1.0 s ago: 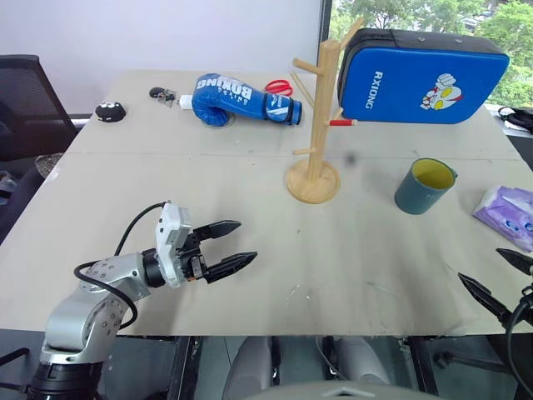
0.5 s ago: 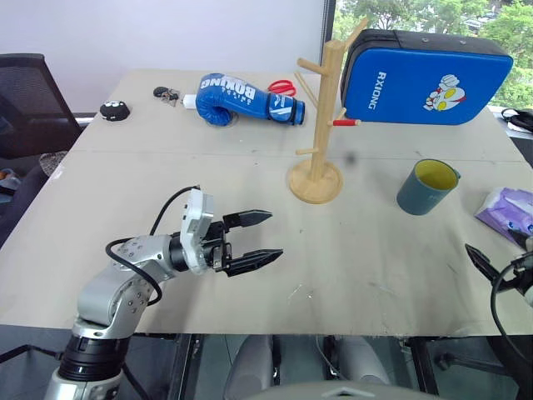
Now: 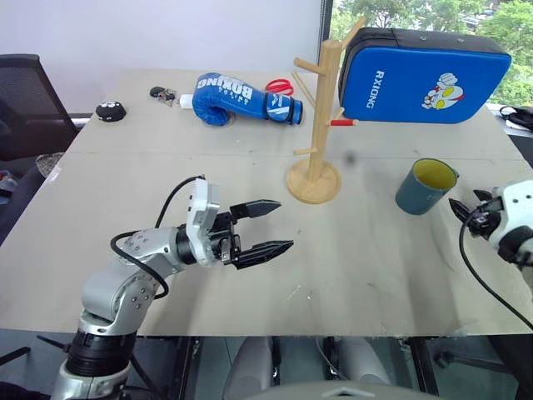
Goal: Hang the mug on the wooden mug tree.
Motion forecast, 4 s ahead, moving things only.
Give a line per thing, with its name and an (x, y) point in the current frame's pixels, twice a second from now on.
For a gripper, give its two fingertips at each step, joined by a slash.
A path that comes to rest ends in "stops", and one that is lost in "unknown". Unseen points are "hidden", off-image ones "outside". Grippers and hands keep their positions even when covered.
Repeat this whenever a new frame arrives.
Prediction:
teal mug with yellow interior: (426, 186) (419, 182) (406, 182) (406, 182) (405, 184) (379, 158) (335, 146) (328, 158) (336, 157)
left gripper: (281, 203)/(294, 242) (280, 207)/(296, 246) (273, 209)/(291, 247) (272, 207)/(289, 244) (262, 210)/(281, 248) (222, 204)/(237, 250) (211, 196)/(231, 235) (212, 208)/(235, 241) (212, 227)/(235, 256)
right gripper: (449, 198)/(473, 190) (438, 187)/(461, 177) (422, 192)/(446, 183) (419, 189)/(434, 181) (421, 187)/(430, 178) (400, 143)/(406, 131) (354, 131)/(363, 112) (365, 182)/(383, 150) (400, 234)/(423, 201)

